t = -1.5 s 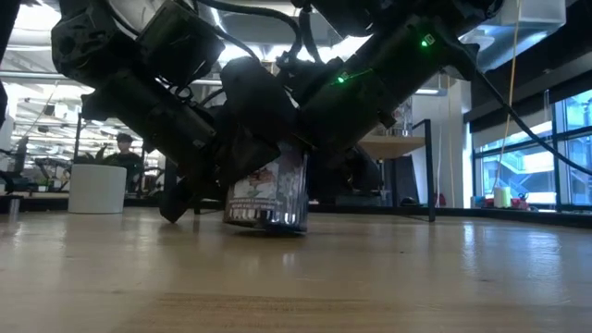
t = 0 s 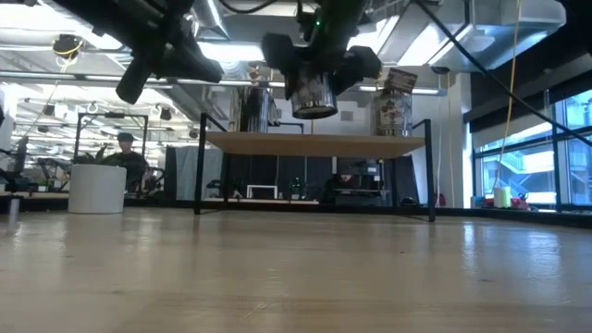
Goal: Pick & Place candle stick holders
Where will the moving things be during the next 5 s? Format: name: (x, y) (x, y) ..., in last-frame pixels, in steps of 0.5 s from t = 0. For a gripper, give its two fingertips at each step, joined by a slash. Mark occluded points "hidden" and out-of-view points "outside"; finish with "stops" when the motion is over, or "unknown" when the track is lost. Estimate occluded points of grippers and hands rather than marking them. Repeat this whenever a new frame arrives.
silver candle jar with gold knob: (313, 92) (314, 97) (316, 103) (316, 106) (314, 106) (312, 106) (314, 106) stops
robot's right gripper: (290, 97)/(326, 100) (300, 100)/(336, 103) (302, 104)/(338, 106) (299, 116)/(335, 115) (299, 115)/(334, 113) (290, 117)/(328, 116) (293, 114)/(331, 111) (298, 117)/(335, 112) (297, 115)/(334, 109) stops

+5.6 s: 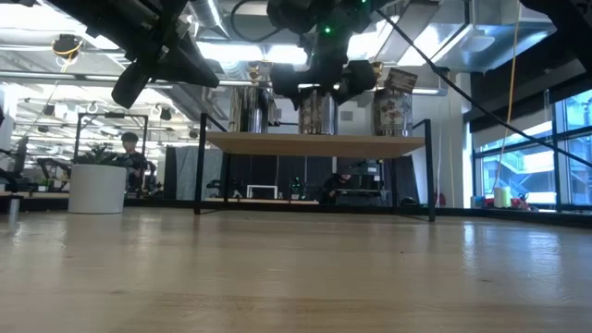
robot's left gripper: (218, 84)/(218, 84) (218, 84)/(218, 84) (219, 83)/(219, 83) (234, 58)/(234, 58) (232, 15)/(232, 15) (242, 3)/(242, 3) (265, 5)/(265, 5) (284, 41)/(284, 41) (303, 45)/(303, 45) (305, 50)/(305, 50) (311, 48)/(311, 48)
robot's right gripper: (298, 108)/(335, 106) (300, 96)/(338, 97) (293, 65)/(329, 66) outside outside outside outside outside outside outside/(451, 1) outside/(455, 18)

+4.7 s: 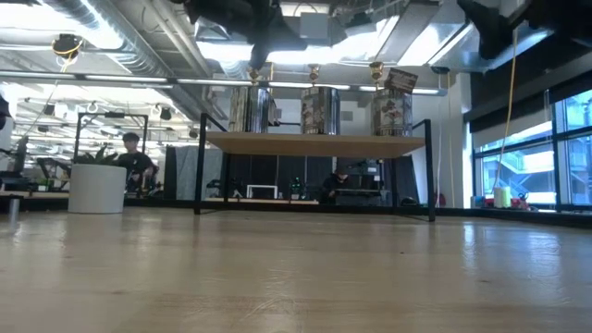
brown printed paper tag: (401, 81) (401, 81) (401, 81) (401, 81) (401, 81) (401, 81) (402, 81) (403, 84) (405, 87) (398, 94) (390, 99)
robot's left gripper: (306, 47)/(306, 47) (325, 40)/(325, 40) (370, 48)/(370, 48) (380, 64)/(380, 64) (387, 68)/(387, 68) (393, 65)/(393, 65) (397, 70)/(397, 70) (391, 74)/(391, 74) (405, 76)/(405, 76) (399, 68)/(399, 68) (377, 50)/(377, 50)
robot's right gripper: outside (474, 0)/(445, 53) (463, 11)/(443, 60) (465, 9)/(443, 59) (466, 8)/(443, 58) (466, 10)/(443, 61) (465, 11)/(443, 62) (465, 11)/(443, 62) (464, 16)/(443, 66) (459, 22)/(442, 73) (460, 15)/(442, 68)

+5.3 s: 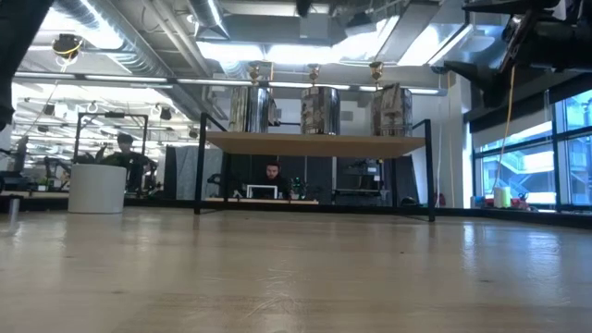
robot's left gripper: outside (294, 32)/(294, 32) (270, 41)/(270, 41) (270, 3)/(270, 3) (267, 9)/(267, 9) (267, 8)/(267, 8) (263, 30)/(263, 30) (265, 44)/(265, 44) (266, 42)/(266, 42) stops
robot's right gripper: (461, 10)/(442, 64) outside/(444, 53) outside/(443, 52) outside/(446, 26) outside outside outside outside outside (478, 47)/(478, 47) (478, 71)/(478, 71)

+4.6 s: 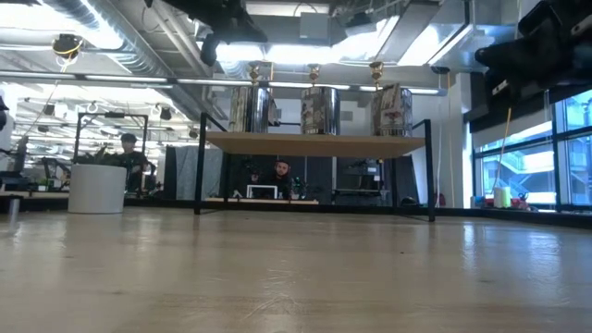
robot's left gripper: (267, 41)/(268, 41) (269, 39)/(269, 39) (269, 39)/(269, 39) (269, 39)/(269, 39) (269, 39)/(269, 39) (279, 5)/(279, 5) outside outside outside (168, 19)/(168, 19) (160, 44)/(160, 44)
robot's right gripper: (476, 54)/(476, 54) (478, 75)/(478, 75) (476, 90)/(476, 90) (473, 86)/(473, 86) (469, 81)/(468, 81) stops

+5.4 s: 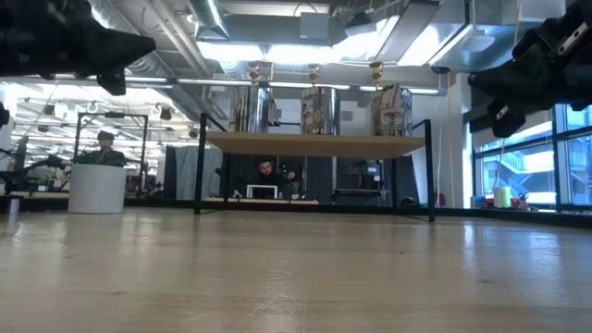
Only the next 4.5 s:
robot's left gripper: (157, 45)/(157, 45) (135, 64)/(135, 64) stops

